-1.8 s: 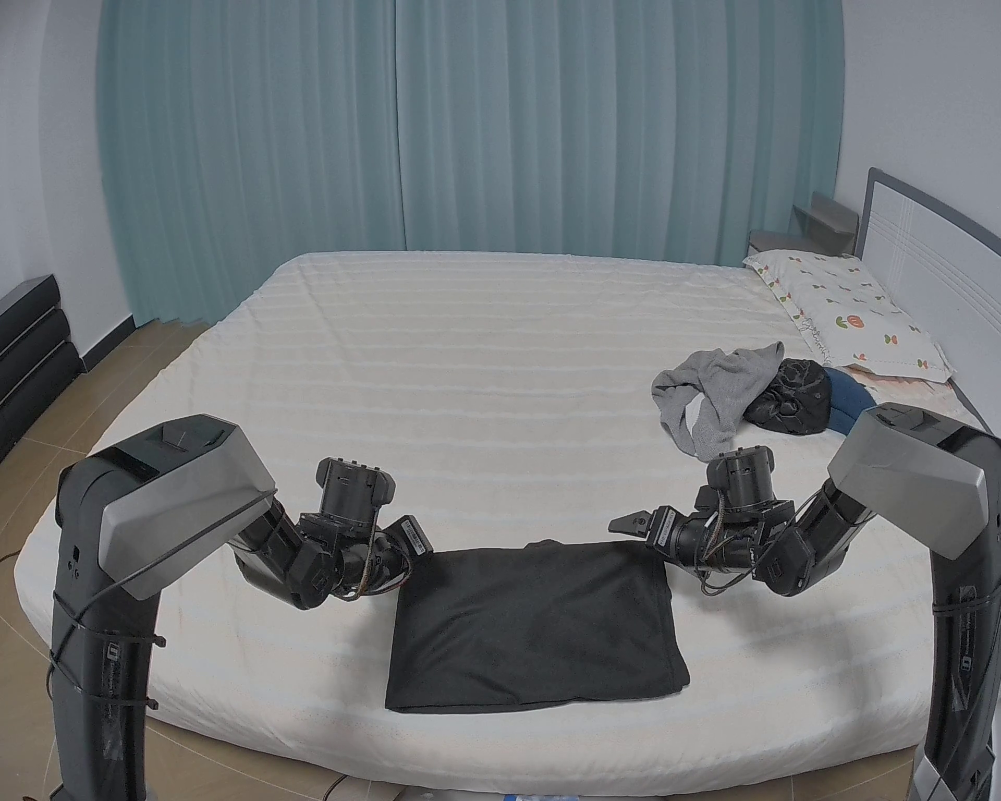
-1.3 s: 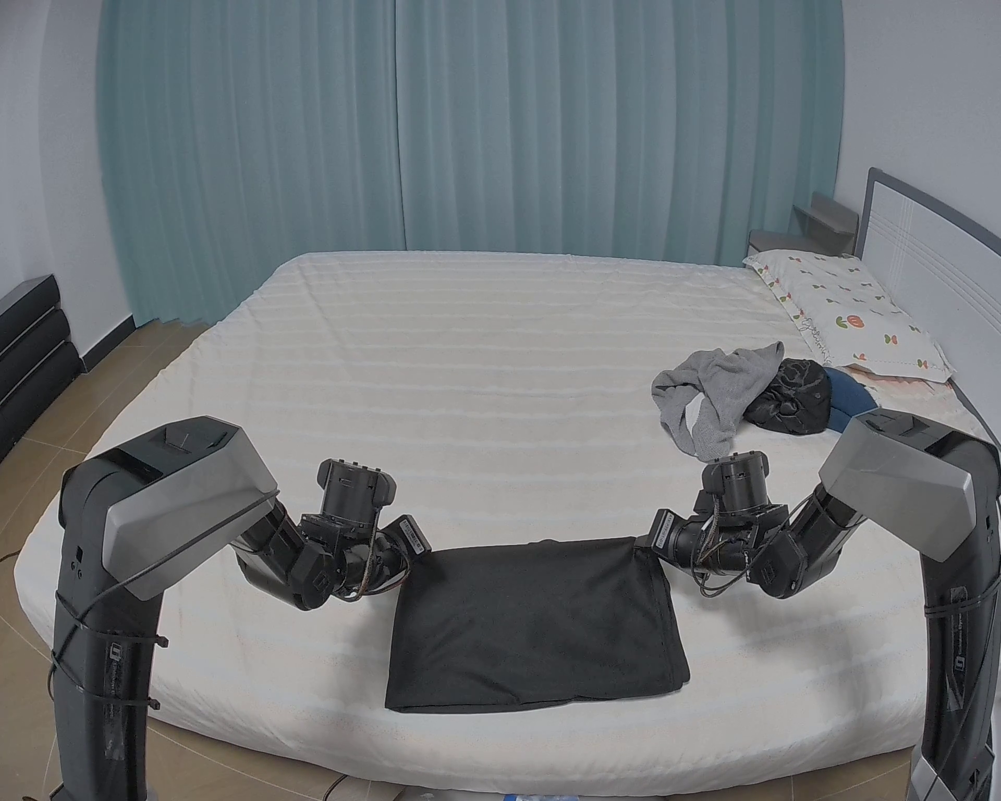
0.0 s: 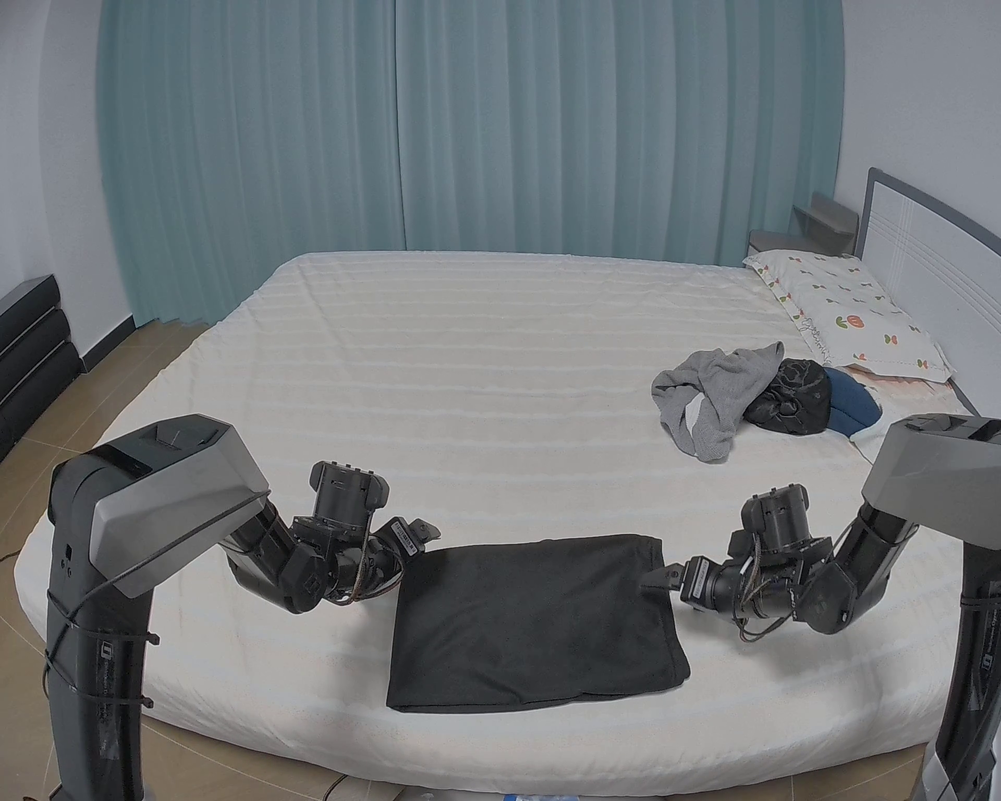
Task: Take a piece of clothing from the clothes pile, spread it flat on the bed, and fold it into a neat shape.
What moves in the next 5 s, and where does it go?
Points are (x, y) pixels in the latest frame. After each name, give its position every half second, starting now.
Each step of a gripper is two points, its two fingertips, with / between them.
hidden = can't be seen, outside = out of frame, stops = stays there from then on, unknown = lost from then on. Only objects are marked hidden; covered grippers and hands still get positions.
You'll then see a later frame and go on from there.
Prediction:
robot's left gripper: (382, 574)/(434, 534) (364, 574)/(414, 531) (363, 573)/(413, 530) (363, 572)/(413, 530) (363, 572)/(413, 529) (363, 572)/(413, 530) (363, 573)/(413, 530) (363, 574)/(413, 531) (351, 581)/(400, 537) (359, 595)/(406, 546) (379, 595)/(437, 563)
robot's right gripper: (645, 572)/(696, 596) (642, 641)/(697, 652) (679, 660)/(682, 661) (686, 665)/(689, 666) (653, 604)/(706, 615) (625, 529)/(671, 558) (651, 533)/(653, 535) (654, 530)/(663, 536) (663, 526)/(706, 566) (681, 526)/(714, 574) (688, 537)/(713, 590)

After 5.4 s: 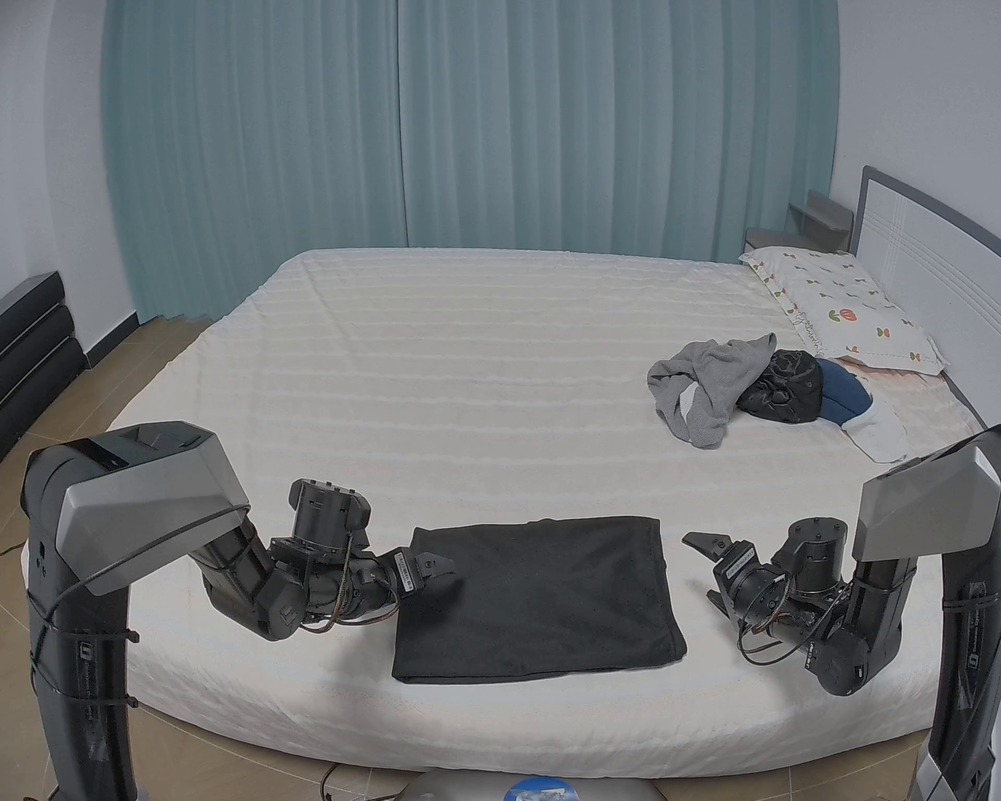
robot's left gripper: (390, 591)/(449, 567) (401, 591)/(450, 571) (419, 583)/(424, 581) (419, 579)/(423, 577) (417, 581)/(421, 579) (414, 585)/(418, 583) (408, 577)/(412, 575) (401, 572)/(405, 570) (400, 571)/(404, 568) (404, 575)/(409, 572) (385, 594)/(434, 564)

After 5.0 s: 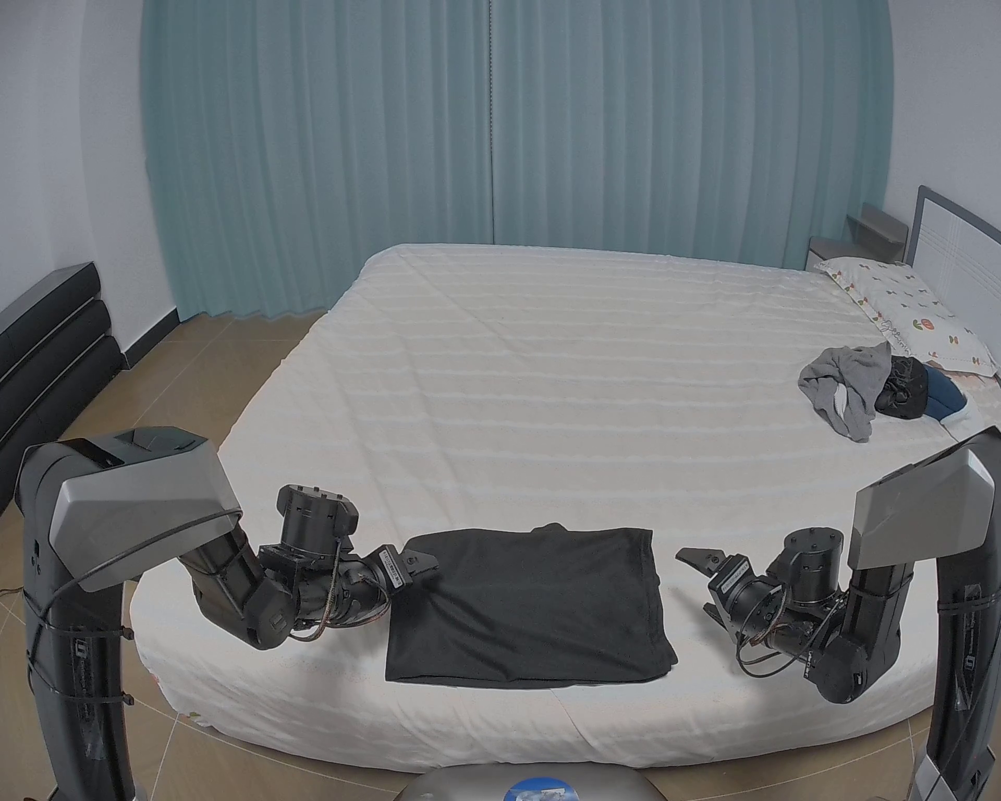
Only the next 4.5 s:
robot's left gripper: (385, 594)/(434, 564) (372, 592)/(424, 551) (331, 567)/(383, 524) (247, 517)/(305, 471) (115, 498)/(177, 469) (3, 562)/(59, 569) outside/(30, 644) outside/(63, 660) (28, 656)/(92, 683) (36, 664)/(99, 689)
robot's right gripper: (684, 547)/(708, 599) (677, 555)/(705, 603) (674, 562)/(715, 596) (761, 521)/(809, 547) (873, 539)/(922, 544) (930, 649)/(982, 629) (980, 648)/outside (970, 643)/outside (967, 646)/outside (958, 656)/outside

